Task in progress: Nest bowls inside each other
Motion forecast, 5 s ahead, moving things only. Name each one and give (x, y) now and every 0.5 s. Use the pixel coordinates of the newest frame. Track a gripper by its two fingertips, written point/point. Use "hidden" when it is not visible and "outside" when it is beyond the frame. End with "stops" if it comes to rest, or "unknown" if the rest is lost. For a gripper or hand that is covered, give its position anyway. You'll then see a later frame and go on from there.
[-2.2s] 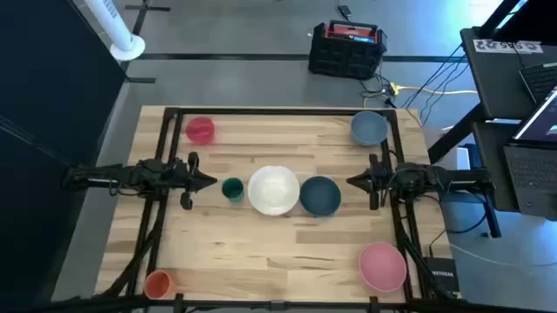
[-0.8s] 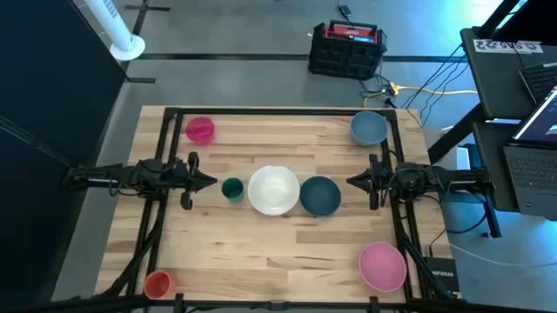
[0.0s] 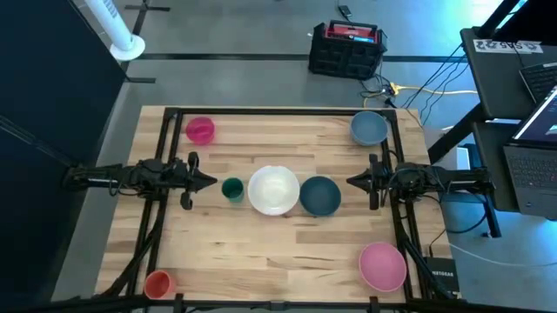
robot's left gripper: (217, 181)/(217, 181) (217, 181)/(217, 181) (217, 181)/(217, 181) (217, 181)/(217, 181) (217, 181)/(217, 181) (217, 181)/(217, 181) (217, 180)/(217, 180) (215, 170)/(215, 170) (223, 160)/(223, 160) stops
robot's right gripper: (347, 181)/(347, 181) (347, 181)/(347, 181) (347, 181)/(347, 181) (347, 178)/(347, 178) (347, 177)/(347, 177) (347, 177)/(347, 177) (347, 175)/(347, 175) (347, 171)/(347, 171) (368, 146)/(368, 146) (353, 127)/(353, 127) (336, 144)/(337, 141)

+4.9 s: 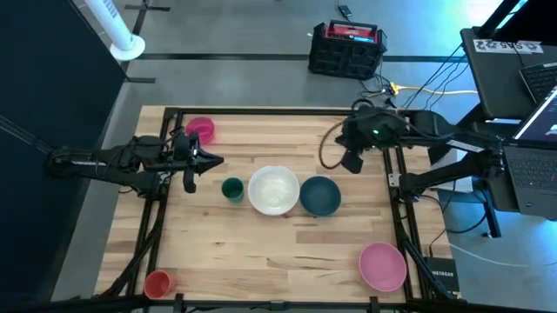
dark teal bowl: (320, 197) (320, 197) (320, 197) (320, 197) (320, 197) (324, 198) (311, 191) (290, 188) (274, 191) stops
robot's right gripper: (336, 141)/(336, 140) (331, 151)/(335, 141) (332, 168)/(336, 158) (330, 184)/(334, 175) (330, 189)/(335, 181) (330, 186)/(331, 184) (321, 173)/(321, 173) (284, 166)/(284, 166) (277, 176)/(277, 176) (276, 179)/(277, 175) (283, 173)/(284, 164)

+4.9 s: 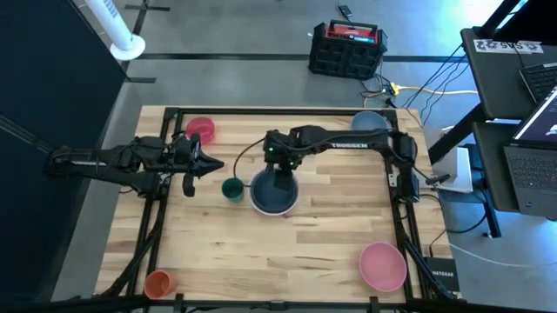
light blue bowl: (369, 129) (369, 129) (369, 129) (369, 129) (368, 129) (364, 131) (349, 136) (334, 141) (302, 155) (275, 171) (273, 180)
robot's right gripper: (278, 177)/(280, 169) (319, 152)/(323, 143) (354, 139)/(360, 133) (355, 136)/(362, 131) (349, 139)/(356, 134) (354, 146)/(356, 144) (349, 148)/(349, 148) (321, 156)/(321, 156) (300, 173)/(300, 173) (279, 192)/(279, 192) (274, 200)/(274, 200)

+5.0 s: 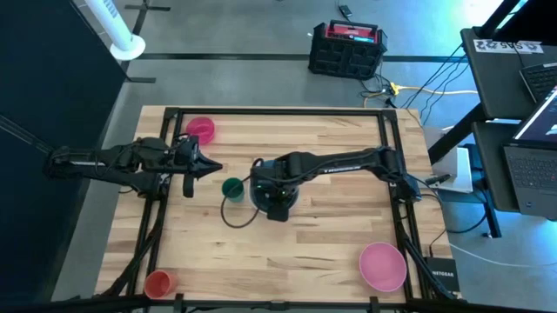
robot's right gripper: (274, 200)/(274, 200) (274, 205)/(274, 204) (273, 209)/(273, 205) (279, 207)/(280, 197) (307, 208)/(309, 197) (358, 230)/(361, 220) (385, 247)/(387, 237) (389, 256)/(390, 246) (386, 253)/(387, 244) stops

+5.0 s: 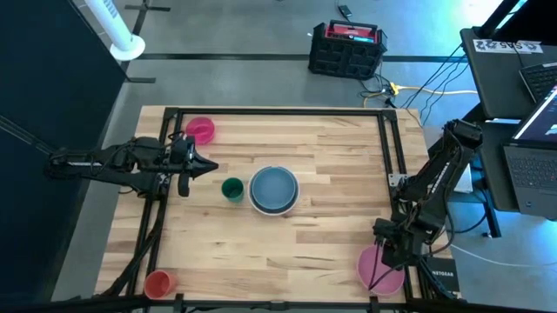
light pink bowl: (381, 270) (360, 259) (321, 231) (295, 210) (286, 200) (276, 191) stops
robot's left gripper: (218, 166)/(218, 166) (218, 166)/(218, 166) (218, 165)/(218, 165) (218, 167)/(218, 167) (218, 168)/(218, 168) (218, 167)/(218, 167) (218, 167)/(218, 167) (218, 167)/(218, 167) (218, 167)/(218, 167) (216, 138)/(216, 139) (203, 115)/(208, 120)
robot's right gripper: (384, 253)/(385, 246) (368, 245)/(368, 245) (324, 214)/(324, 214) (290, 179)/(290, 179) (282, 174)/(282, 174) (279, 173)/(279, 173) (278, 173)/(278, 172) (275, 177)/(277, 170) (272, 169)/(275, 158) (303, 147)/(308, 135) (352, 138)/(360, 127)

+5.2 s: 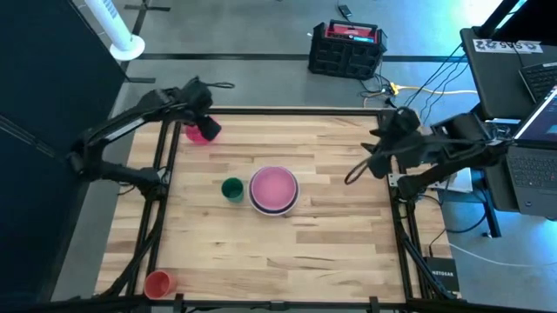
small magenta bowl: (200, 130) (200, 131) (200, 131) (199, 131) (200, 131) (200, 131) (210, 133) (233, 137) (262, 163) (276, 177) (276, 182)
robot's left gripper: (204, 117)/(210, 122) (204, 125)/(210, 130) (207, 129)/(213, 134) (208, 130)/(214, 135) (210, 132)/(215, 137) (214, 135)/(217, 137) (216, 141)/(216, 141) (236, 149)/(236, 149) (260, 179)/(260, 179) (270, 197)/(270, 197) (274, 201)/(274, 201)
robot's right gripper: (361, 143)/(369, 132) (365, 150)/(372, 139) (364, 150)/(371, 140) (363, 151)/(371, 141) (363, 151)/(370, 141) (362, 151)/(370, 141) (362, 151)/(370, 141) (360, 153)/(369, 143) (356, 168)/(364, 158) (360, 166)/(367, 156) (362, 166)/(369, 156)

